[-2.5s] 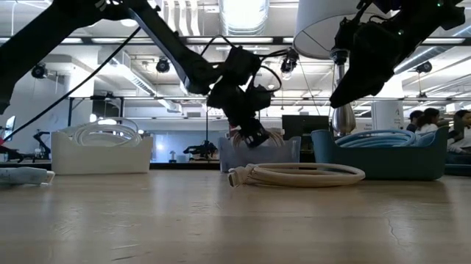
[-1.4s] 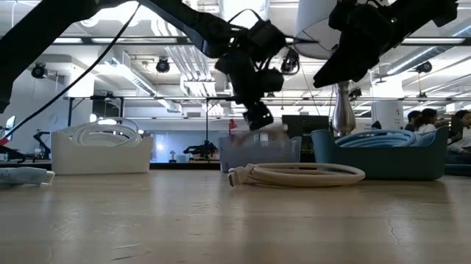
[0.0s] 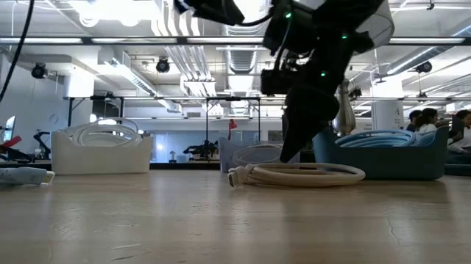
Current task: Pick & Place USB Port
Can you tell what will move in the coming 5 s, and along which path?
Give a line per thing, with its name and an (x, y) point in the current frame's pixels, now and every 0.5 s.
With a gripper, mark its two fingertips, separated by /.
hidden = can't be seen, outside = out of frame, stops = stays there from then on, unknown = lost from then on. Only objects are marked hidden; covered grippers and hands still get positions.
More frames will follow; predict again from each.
coiled pale pink cable: (297, 175) (294, 174) (268, 138) (261, 118) (261, 116) (262, 131) (264, 145) stops
robot's left gripper: (233, 22)/(241, 19) (219, 43)/(228, 34) (215, 53)/(223, 47) (216, 52)/(224, 45) (216, 52)/(224, 45) (216, 52)/(224, 45) (215, 52)/(224, 45) (214, 56)/(222, 49) (208, 66)/(217, 59) (95, 140)/(92, 140) outside
robot's right gripper: (284, 159)/(285, 158) (286, 179)/(285, 175) (274, 135)/(274, 135) (276, 79)/(276, 79) (279, 114)/(280, 113) (277, 133)/(279, 130) (261, 117)/(266, 114) (280, 93)/(283, 91) (329, 98)/(328, 100) (346, 100)/(343, 103) (344, 97)/(342, 101)

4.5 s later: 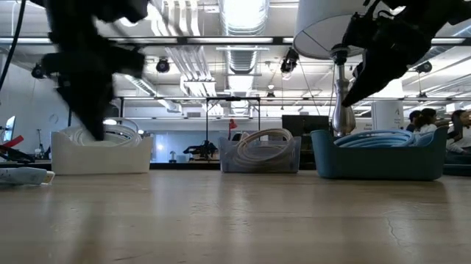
coiled light blue cable: (18, 176) (18, 176) (33, 169) (53, 157) (107, 121) (161, 85) (208, 55) (210, 60) (211, 66) (234, 76) (288, 83)
robot's left gripper: (108, 138)/(105, 138) (2, 154)/outside outside (86, 156)/(86, 157) (191, 48)/(193, 48) (189, 57)/(191, 56) (189, 60)/(191, 60) (185, 63)/(187, 63) (186, 61)/(189, 60) (192, 66)/(195, 66) (193, 69)/(196, 68)
robot's right gripper: (347, 102)/(344, 105) (344, 97)/(342, 101) (344, 97)/(342, 101) (329, 81)/(328, 86) (301, 57)/(302, 65) (267, 35)/(268, 43) (236, 37)/(237, 47) (228, 20)/(232, 34) (211, 38)/(216, 44) (237, 61)/(238, 61) (284, 69)/(285, 69)

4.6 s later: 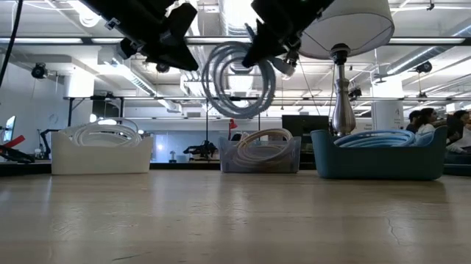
coiled light blue cable: (241, 78) (305, 84) (356, 96) (378, 111) (373, 106) (371, 110) (369, 112) (367, 99) (368, 98) (372, 118) (371, 121)
robot's left gripper: (193, 66)/(196, 65) (192, 72)/(195, 71) (190, 76)/(193, 76) stops
robot's right gripper: (246, 63)/(247, 64) (304, 71)/(305, 71) (354, 61)/(353, 62) (374, 92)/(373, 93) (366, 79)/(365, 81) (371, 96)/(370, 94) (371, 98)/(371, 97) (371, 90)/(370, 90) (380, 86)/(379, 87) (376, 106)/(375, 104) (375, 107)/(374, 102)

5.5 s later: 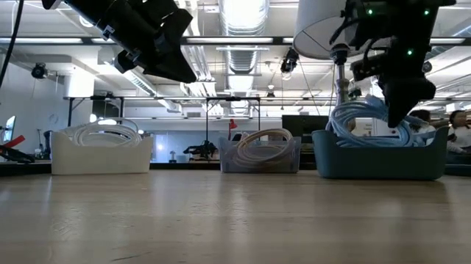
coiled light blue cable: (373, 125) (380, 130) (397, 136) stops
robot's left gripper: (192, 78)/(195, 77) (192, 78)/(195, 77) (192, 78)/(195, 77) (192, 78)/(195, 77) (198, 82)/(200, 79) (72, 62)/(68, 52) outside outside outside outside (9, 159)/(6, 160)
robot's right gripper: (391, 126)/(389, 120) (398, 132)/(396, 127) (402, 128)/(400, 123) (371, 105)/(375, 105) (343, 63)/(329, 73) (355, 82)/(339, 90) (359, 86)/(343, 93) (367, 92)/(351, 100) (368, 94)/(352, 101) (371, 96)/(354, 103) (367, 94)/(351, 101)

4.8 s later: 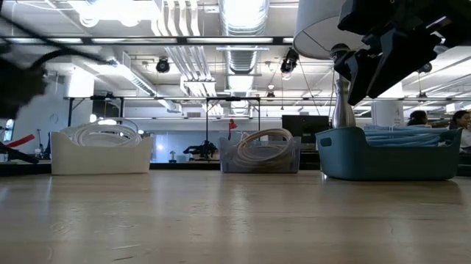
coiled pale pink cable: hidden hidden (251, 87) (255, 114) (261, 141) stops
robot's left gripper: outside (166, 80)/(167, 80) (229, 81)/(230, 82) (231, 111)/(233, 111) (235, 132)/(241, 133) (234, 85)/(241, 83) (188, 39)/(191, 36) (145, 46)/(145, 42) (126, 48)/(124, 43) (121, 58)/(118, 54) (120, 69)/(117, 65)
robot's right gripper: (369, 96)/(352, 102) (358, 87)/(343, 94) (357, 86)/(342, 93) (358, 87)/(342, 93) (359, 87)/(342, 93) (348, 75)/(333, 78) (377, 16)/(360, 28) outside/(374, 11) (401, 5)/(383, 18) (408, 21)/(390, 33) (406, 54)/(388, 63)

